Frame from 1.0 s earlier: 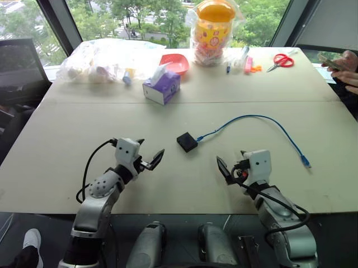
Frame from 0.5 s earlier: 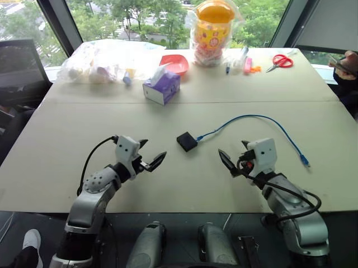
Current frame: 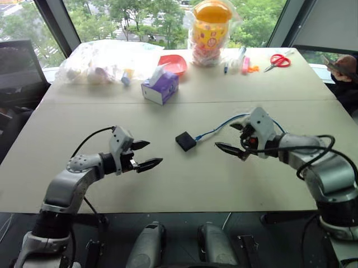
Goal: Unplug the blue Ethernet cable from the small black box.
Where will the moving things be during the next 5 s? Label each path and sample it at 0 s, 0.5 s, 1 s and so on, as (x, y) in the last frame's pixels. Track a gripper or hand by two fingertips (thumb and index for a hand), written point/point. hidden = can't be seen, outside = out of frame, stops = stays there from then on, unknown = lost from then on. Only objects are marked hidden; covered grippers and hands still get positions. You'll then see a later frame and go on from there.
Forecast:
small black box: (187, 142) (184, 141) (181, 141) (172, 134) (168, 111) (159, 119) (155, 125) (156, 126) (157, 127) (158, 130) (157, 135)
blue Ethernet cable: (258, 124) (256, 124) (254, 125) (249, 128) (247, 128) (239, 133) (235, 133) (235, 133) (236, 134) (237, 137) (237, 139)
dark smartphone: (340, 69) (340, 67) (339, 66) (337, 65) (331, 66) (335, 68) stops
left gripper: (150, 142)/(163, 159) (148, 140)/(161, 156) (144, 137)/(157, 152) (143, 128)/(156, 139) (159, 108)/(167, 113) (162, 112)/(165, 117) (159, 118)/(161, 123) (160, 119)/(162, 124) (161, 121)/(163, 126) (161, 125)/(163, 130) (161, 131)/(162, 136)
right gripper: (214, 143)/(229, 125) (203, 144)/(210, 126) (194, 144)/(196, 131) (188, 137)/(187, 133) (186, 116)/(185, 112) (177, 124)/(178, 116) (175, 140)/(182, 117) (171, 137)/(176, 124) (168, 137)/(174, 128) (168, 143)/(176, 133) (169, 147)/(174, 136)
human hand on the left: (334, 63)/(325, 65) (333, 61)/(325, 64) (332, 60)/(324, 64) (332, 59)/(323, 63) (326, 59)/(317, 65) (329, 61)/(320, 67) stops

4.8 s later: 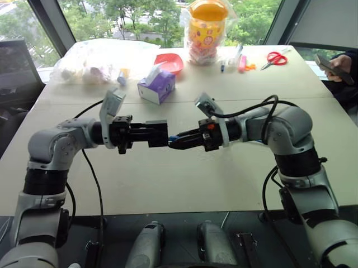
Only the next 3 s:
small black box: (157, 133) (158, 138) (158, 138) (158, 138) (157, 139) (150, 143) (163, 136)
blue Ethernet cable: (237, 138) (237, 140) (237, 140) (237, 140) (236, 141) (246, 145) (281, 133)
left gripper: (161, 129)/(162, 134) (161, 133)/(162, 138) (161, 133)/(162, 138) (161, 133)/(162, 138) (161, 134)/(162, 139) (153, 139)/(154, 144) (166, 132)/(168, 137)
right gripper: (168, 146)/(176, 135) (169, 148)/(172, 137) (169, 147)/(173, 139) (169, 146)/(173, 141) (169, 147)/(172, 142) (183, 148)/(186, 143) (213, 117)/(215, 114)
human hand on the left: (329, 61)/(321, 68) (328, 63)/(320, 68) (328, 62)/(320, 68) (329, 62)/(320, 68) (328, 62)/(320, 68) (329, 63)/(321, 70) (333, 65)/(327, 71)

